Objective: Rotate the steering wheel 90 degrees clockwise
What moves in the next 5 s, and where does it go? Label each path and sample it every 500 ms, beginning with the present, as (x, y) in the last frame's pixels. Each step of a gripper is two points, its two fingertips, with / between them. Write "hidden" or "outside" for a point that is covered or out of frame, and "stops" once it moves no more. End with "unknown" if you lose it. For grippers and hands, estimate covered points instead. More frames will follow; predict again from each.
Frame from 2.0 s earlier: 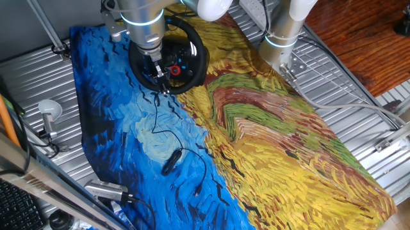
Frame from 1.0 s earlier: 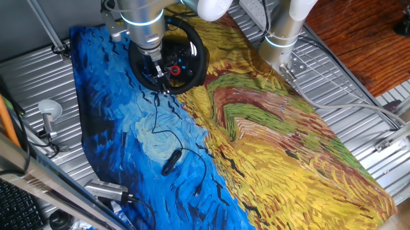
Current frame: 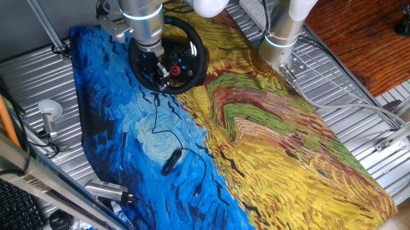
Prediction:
gripper: (163, 88)/(153, 80) (159, 85)/(158, 85) (158, 85)/(158, 85) (158, 83)/(158, 83) (157, 81)/(157, 81) (155, 78)/(155, 78) (153, 72)/(153, 72) (151, 65)/(151, 65) (146, 60)/(146, 60) (143, 56)/(143, 56) (138, 49)/(138, 49)

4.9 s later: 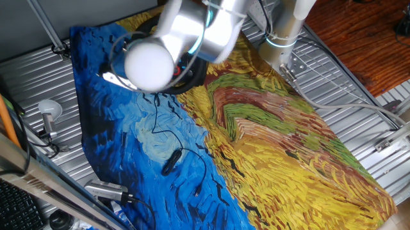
gripper: (139, 50)/(139, 50) (136, 47)/(136, 47) (133, 45)/(133, 45) (132, 44)/(132, 44) (131, 44)/(131, 44) (133, 44)/(133, 44) (129, 46)/(129, 46) (133, 46)/(128, 46) (133, 44)/(128, 44) (133, 44)/(128, 44) (129, 45)/(124, 45)

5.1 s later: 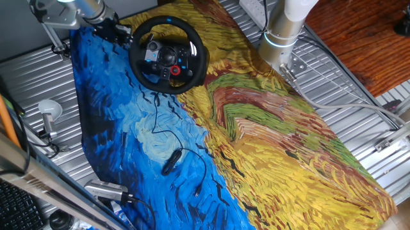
gripper: (128, 45)/(123, 45) (131, 45)/(120, 45) (130, 46)/(119, 44) (131, 45)/(121, 43) (139, 36)/(129, 34) (141, 33)/(132, 30) (143, 31)/(133, 29) (145, 28)/(134, 29) stops

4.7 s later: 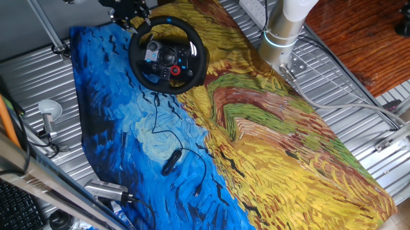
gripper: (147, 25)/(138, 31) (145, 27)/(135, 32) (145, 32)/(134, 33) (142, 35)/(131, 35) (140, 36)/(129, 35) (139, 38)/(128, 37) (138, 40)/(126, 38) (136, 41)/(125, 40) (137, 42)/(126, 41) stops

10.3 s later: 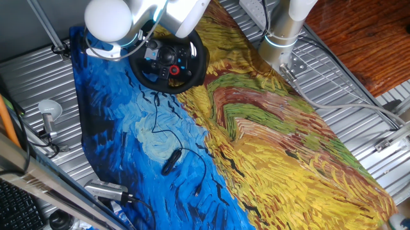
gripper: (138, 41)/(130, 39) (140, 41)/(129, 39) (140, 41)/(129, 38) (141, 40)/(127, 37) (141, 37)/(124, 34) (142, 33)/(125, 33) (146, 28)/(131, 34) (156, 26)/(144, 36) (163, 25)/(151, 36) stops

